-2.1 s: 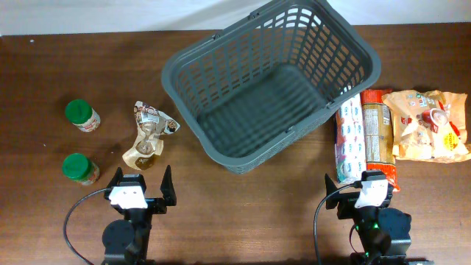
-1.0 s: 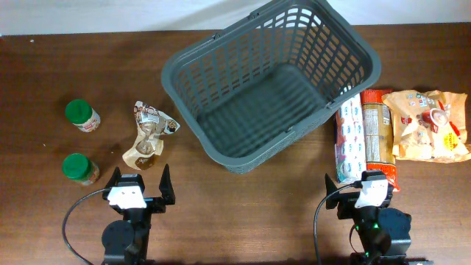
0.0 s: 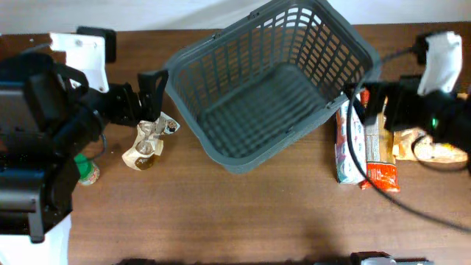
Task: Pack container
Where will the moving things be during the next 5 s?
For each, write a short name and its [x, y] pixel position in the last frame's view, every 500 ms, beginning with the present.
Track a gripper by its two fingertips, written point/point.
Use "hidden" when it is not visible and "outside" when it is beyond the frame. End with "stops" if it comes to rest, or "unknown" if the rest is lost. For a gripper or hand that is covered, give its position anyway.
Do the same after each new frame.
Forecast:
grey plastic basket: [271, 86] [271, 86] [271, 86] [273, 70] [277, 66] [280, 65] [268, 64] [252, 63] [247, 63] stops
robot's left gripper: [113, 64]/[163, 70] [229, 142]/[230, 143] [274, 175]/[274, 175] [235, 146]/[235, 146] [207, 136]/[207, 136] [159, 135]/[165, 136] [121, 127]/[129, 125] [117, 126]/[133, 123] [99, 128]/[143, 121] stops
robot's right gripper: [346, 82]/[391, 76] [350, 56]/[350, 56] [354, 70]/[354, 70] [356, 85]/[356, 85] [346, 82]/[346, 82] [402, 44]/[402, 45] [372, 56]/[372, 56] [342, 55]/[342, 55] [388, 71]/[410, 78] [413, 109]/[452, 121] [407, 134]/[442, 140]

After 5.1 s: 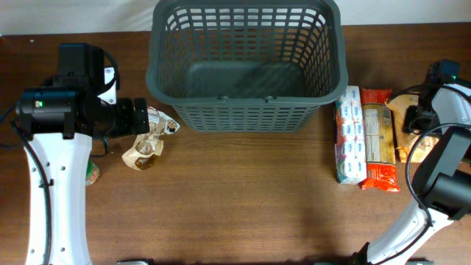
yellow Nescafe bag: [429, 127] [426, 124] [388, 96] [302, 46] [283, 63] [264, 80] stops
orange spaghetti packet: [379, 140] [379, 140] [378, 140] [378, 140] [378, 140] [378, 140] [378, 140] [378, 140] [377, 140] [377, 139] [386, 121]
robot's right gripper: [415, 136]/[435, 140] [424, 140]/[426, 141] [406, 70]/[406, 71] [290, 37]/[291, 37] [272, 48]/[273, 48] [264, 87]/[270, 84] [290, 35]/[325, 21] [427, 51]/[462, 61] [363, 111]/[391, 121] [362, 125]/[383, 132] [378, 130]/[379, 130]

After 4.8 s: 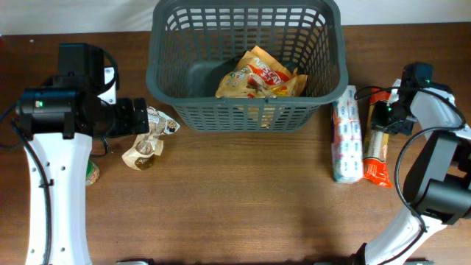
orange spaghetti packet: [378, 138] [399, 96] [324, 31] [276, 52] [247, 63] stops
Kleenex tissue multipack: [347, 134] [344, 134] [344, 134] [344, 134] [344, 134] [344, 134] [358, 118] [393, 77] [395, 42] [265, 32] [241, 50]
robot's right gripper: [377, 128]/[378, 129] [407, 76]/[407, 76] [306, 7]/[307, 7] [247, 43]/[248, 41] [256, 38]/[282, 5] [409, 33]/[447, 41] [341, 102]/[364, 110] [348, 125]/[350, 126] outside [242, 26]/[243, 21] [238, 50]/[245, 32]

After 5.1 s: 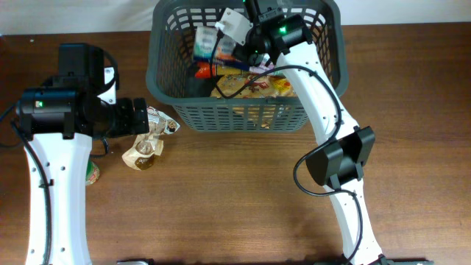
Kleenex tissue multipack: [241, 54] [241, 65] stops
crumpled beige and brown pouch: [149, 136] [149, 136] [149, 136] [149, 136] [149, 136] [146, 135] [140, 127] [123, 63] [198, 26] [285, 78] [283, 79]
robot's left gripper: [98, 128]/[143, 120] [98, 128]/[143, 120] [94, 138]/[140, 132] [95, 123]/[141, 119] [106, 126]/[134, 123] [133, 130]/[152, 132] [142, 136]/[145, 136] [99, 36]/[104, 36] outside/[226, 3] [289, 49]/[296, 76] outside/[175, 14]
robot's right gripper: [238, 56]/[251, 28] [297, 5]/outside [456, 24]/outside [461, 39]/outside stops

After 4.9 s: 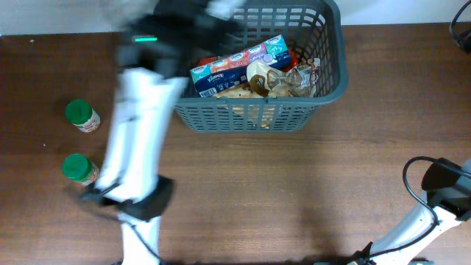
green-lidded jar with white and red label: [82, 116] [82, 116] [82, 116] [82, 116] [87, 116] [69, 58] [149, 7] hidden hidden [202, 111] [202, 111]
robot's left gripper: outside/[223, 22] [34, 95]/[72, 81] [65, 125]/[95, 111] [79, 121]/[102, 111] [85, 120]/[100, 113] [82, 97]/[95, 91] outside/[167, 12] [221, 78]/[227, 92] [196, 94]/[210, 117] [129, 23]/[172, 42] [31, 132]/[69, 119]

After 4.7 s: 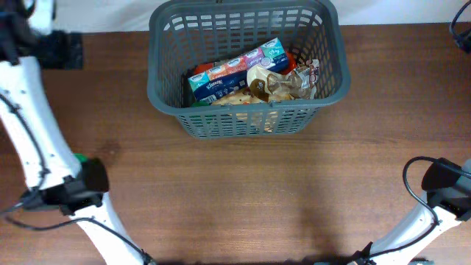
green-lidded jar with white and red label: [202, 111] [202, 111] [202, 111] [202, 111] [202, 111] [202, 111] [202, 111] [202, 111] hidden [202, 121] [202, 121]
green-lidded spice jar: [80, 169] [80, 169] [80, 169] [80, 169] [80, 170] [74, 121] [119, 52] [200, 60] hidden [189, 97] [188, 97]
robot's left gripper: [38, 47]/[87, 48] [48, 152]/[82, 137] [69, 177]/[100, 161] [74, 184]/[103, 170] [76, 179]/[96, 169] [73, 160]/[89, 153] [106, 8]/[131, 22] [196, 81]/[204, 96] [189, 84]/[205, 113] [132, 9]/[178, 26] [9, 60]/[58, 44]

